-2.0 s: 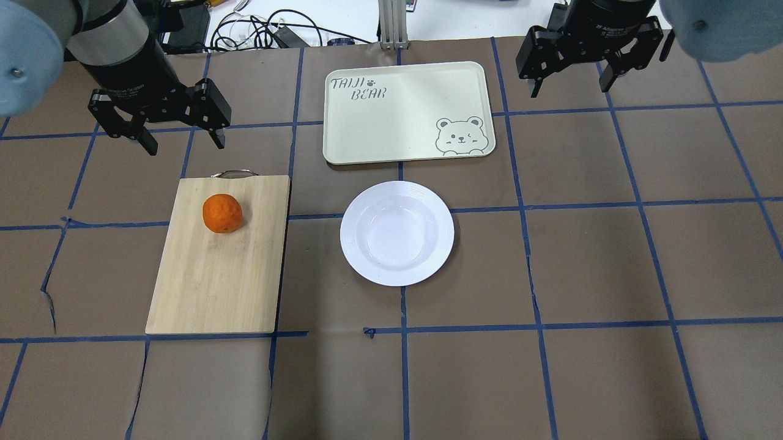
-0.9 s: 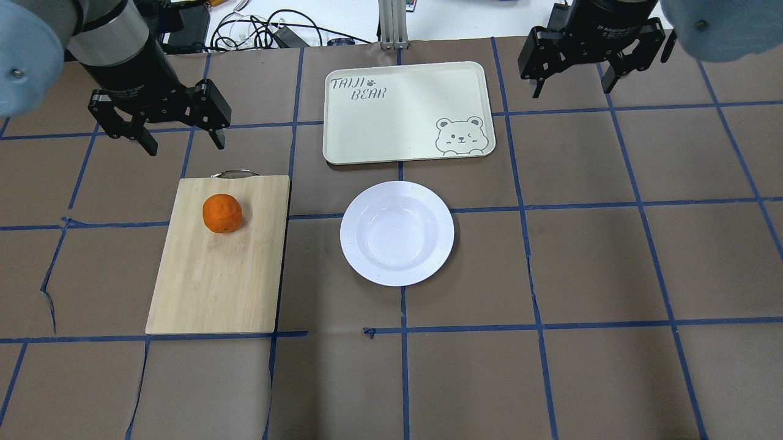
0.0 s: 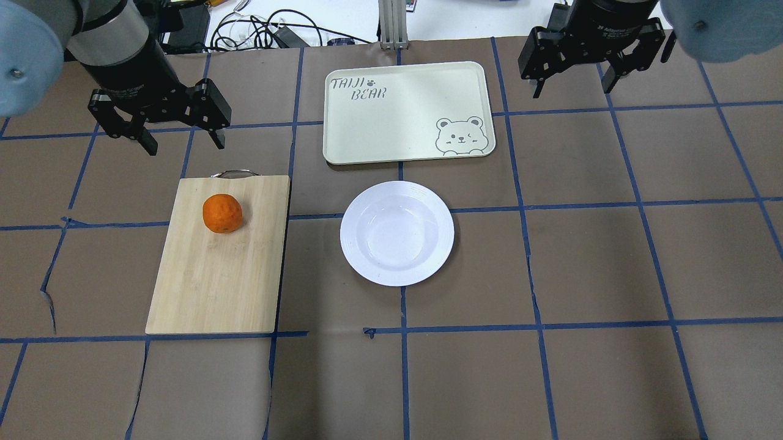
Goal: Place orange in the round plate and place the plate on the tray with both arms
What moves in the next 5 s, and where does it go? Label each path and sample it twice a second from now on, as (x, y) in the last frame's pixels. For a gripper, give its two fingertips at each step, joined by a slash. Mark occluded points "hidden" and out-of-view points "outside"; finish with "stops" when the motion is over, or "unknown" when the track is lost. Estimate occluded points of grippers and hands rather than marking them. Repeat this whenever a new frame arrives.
orange: (223, 214) (223, 214) (223, 214) (223, 214) (223, 214) (223, 214) (223, 214) (223, 201) (234, 165) (304, 161) (358, 187)
robot's left gripper: (157, 150)/(219, 144) (157, 150)/(219, 144) (153, 150)/(215, 143) (153, 149)/(210, 140) (180, 192)/(226, 179) (194, 217)/(235, 203) (202, 220)/(242, 206) (209, 206)/(241, 195) (235, 164)/(267, 150) (308, 171)/(337, 152) (364, 202)/(392, 180)

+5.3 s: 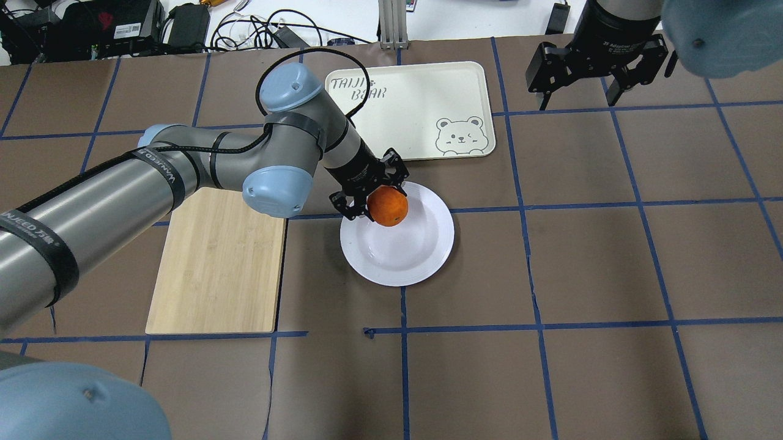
orange: (387, 205) (381, 221) (377, 230) (381, 225) (377, 226) (377, 226) (377, 226) (374, 226) (371, 225) (371, 210) (372, 188)
white round plate: (398, 233) (398, 233) (398, 233) (398, 233) (398, 233) (398, 233) (398, 233) (394, 233) (391, 233) (391, 217) (391, 194)
robot's left gripper: (374, 216)/(401, 194) (374, 209)/(407, 182) (344, 166)/(380, 137) (269, 143)/(313, 123) (208, 136)/(260, 118) (168, 154)/(227, 140) (163, 160)/(224, 147) (158, 159)/(220, 146) stops
robot's right gripper: (543, 105)/(607, 101) (542, 110)/(605, 106) (539, 112)/(601, 109) (493, 139)/(546, 146) (452, 183)/(496, 195) (425, 207)/(465, 220) (416, 218)/(455, 232) (415, 229)/(450, 242) (419, 241)/(432, 246) (420, 233)/(427, 235) (426, 202)/(429, 204)

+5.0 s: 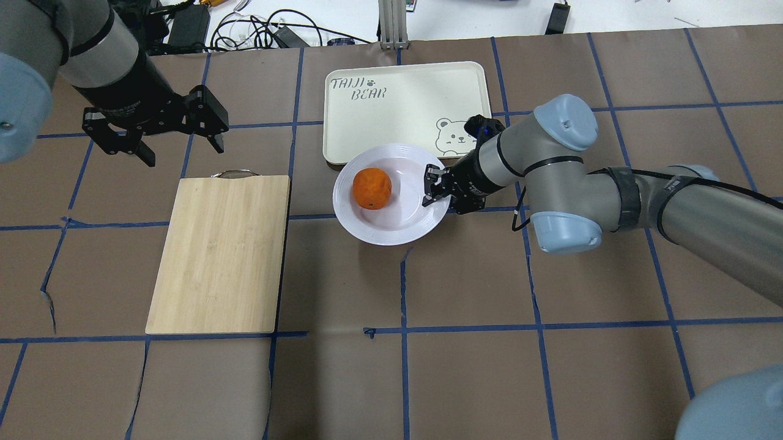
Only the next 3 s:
orange: (372, 188) (392, 122) (397, 83) (393, 88) (393, 94) (397, 95) (400, 95)
white round plate: (391, 194) (410, 128) (414, 88) (413, 92) (412, 98) stops
robot's right gripper: (426, 202)/(429, 204) (446, 137)/(449, 139) (444, 89)/(447, 91) (441, 101)/(448, 105) (455, 81)/(483, 93) (507, 68)/(557, 70) (547, 103)/(610, 99)

